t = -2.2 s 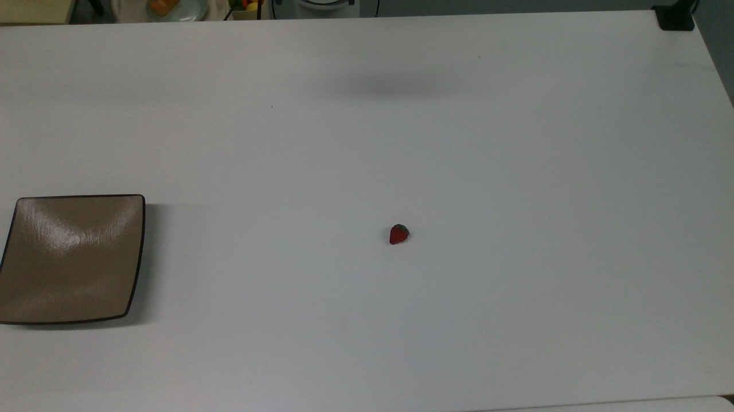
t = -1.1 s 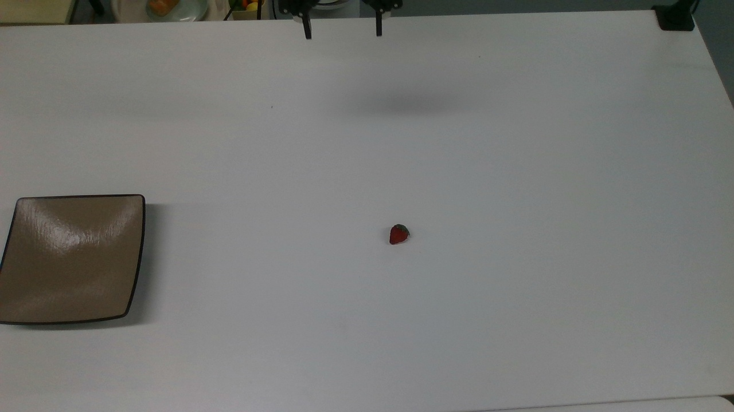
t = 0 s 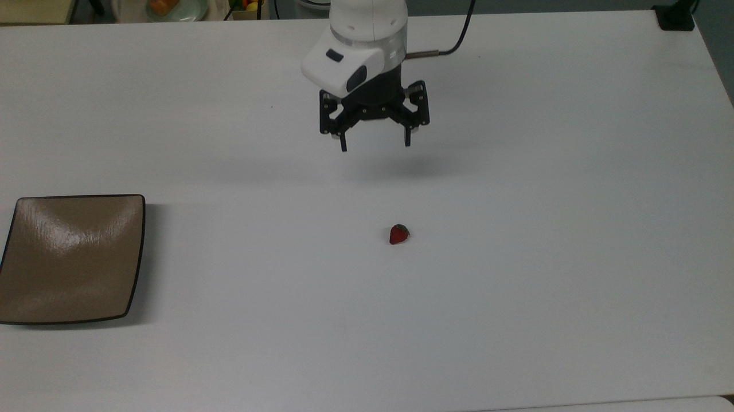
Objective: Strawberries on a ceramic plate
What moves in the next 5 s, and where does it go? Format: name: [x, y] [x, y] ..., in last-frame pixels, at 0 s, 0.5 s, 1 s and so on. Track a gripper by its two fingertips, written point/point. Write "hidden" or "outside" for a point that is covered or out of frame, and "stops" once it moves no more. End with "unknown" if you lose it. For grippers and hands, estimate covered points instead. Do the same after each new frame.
red strawberry: [399, 235] [399, 235] [399, 235] [399, 235] [399, 235] [398, 234] [391, 221] [355, 155] [296, 97] [214, 90] [135, 102]
gripper: [346, 146]/[404, 141] [367, 185]/[422, 179] [369, 208]/[422, 202] [370, 223]/[421, 217] [375, 238]/[419, 232] [387, 241]/[405, 237] [388, 236]/[407, 232] [343, 158]/[364, 155] [288, 103]/[311, 101] [207, 90]/[230, 88] [122, 102]/[145, 101]

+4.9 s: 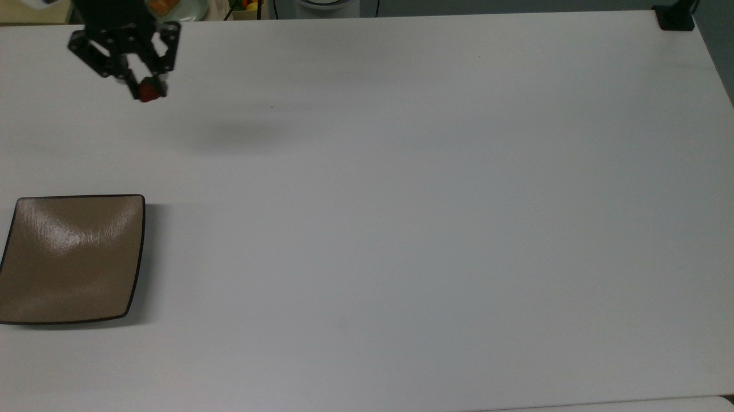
red strawberry: [149, 89] [92, 141] [80, 200] [91, 242] [89, 264] [85, 269] stops
gripper: [144, 94]/[167, 92] [81, 145]/[104, 146] [69, 202]/[91, 204] [85, 243]/[106, 246] [74, 242]/[118, 248] [54, 228]/[117, 237] [90, 146]/[153, 143] [131, 58]/[193, 54] [185, 5]/outside [251, 0]/outside [255, 15]/[321, 12]

